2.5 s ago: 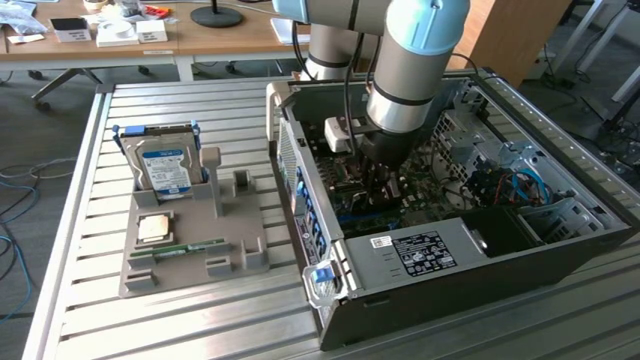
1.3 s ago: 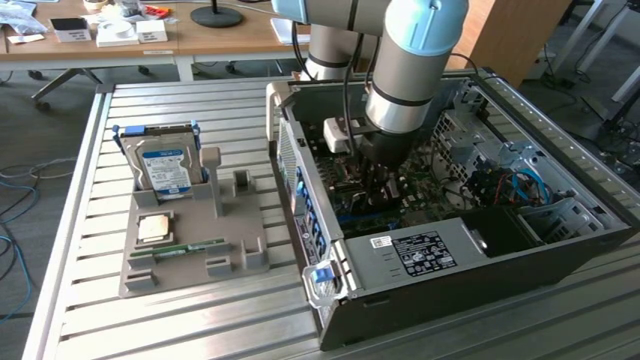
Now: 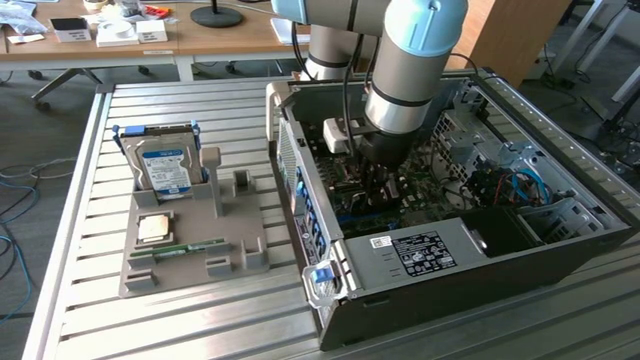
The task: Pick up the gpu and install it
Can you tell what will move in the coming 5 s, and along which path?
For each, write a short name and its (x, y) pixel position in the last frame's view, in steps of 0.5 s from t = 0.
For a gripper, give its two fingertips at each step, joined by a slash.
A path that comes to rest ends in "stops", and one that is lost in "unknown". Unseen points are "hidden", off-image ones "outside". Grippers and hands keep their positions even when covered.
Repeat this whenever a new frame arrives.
gripper: (364, 198)/(368, 206) (364, 199)/(368, 207) (364, 199)/(368, 207) (364, 199)/(367, 207) (363, 195)/(369, 210) (361, 191)/(371, 213) (361, 189)/(372, 214) (361, 187)/(373, 212) (362, 184)/(374, 209) stops

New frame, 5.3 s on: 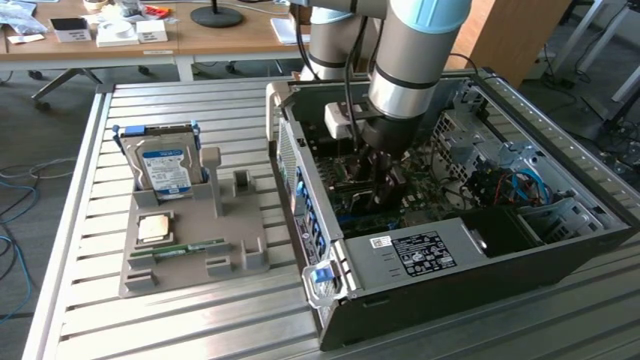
gripper: (363, 180)/(375, 205) (364, 177)/(376, 203) (364, 175)/(376, 201) (364, 175)/(376, 201) (364, 175)/(376, 201) (365, 175)/(377, 200) (365, 172)/(377, 198) (366, 169)/(378, 195) stops

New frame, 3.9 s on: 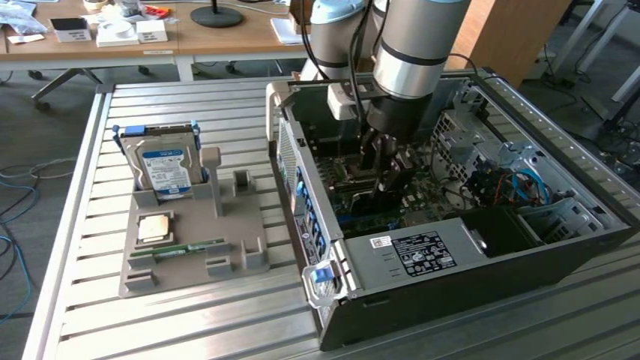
gripper: (367, 168)/(379, 193) (367, 167)/(379, 192) (367, 166)/(380, 191) (367, 165)/(380, 191) (368, 164)/(380, 190) (368, 163)/(380, 189) (368, 163)/(380, 189) (368, 163)/(380, 189) (368, 162)/(381, 188) (369, 158)/(382, 183) (371, 153)/(384, 179)

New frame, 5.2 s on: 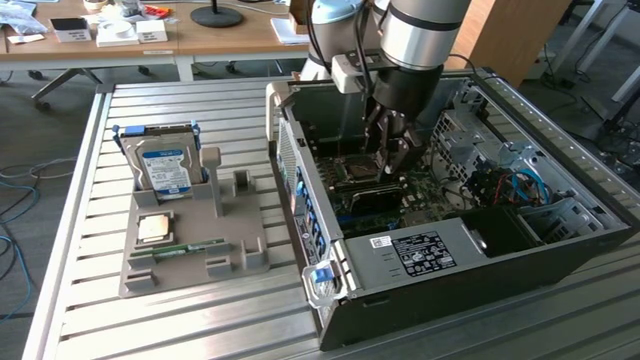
gripper: (371, 152)/(384, 178) (371, 151)/(384, 177) (371, 151)/(384, 177) (371, 151)/(384, 177) (373, 156)/(382, 175) (375, 160)/(380, 171) (377, 165)/(377, 166) stops

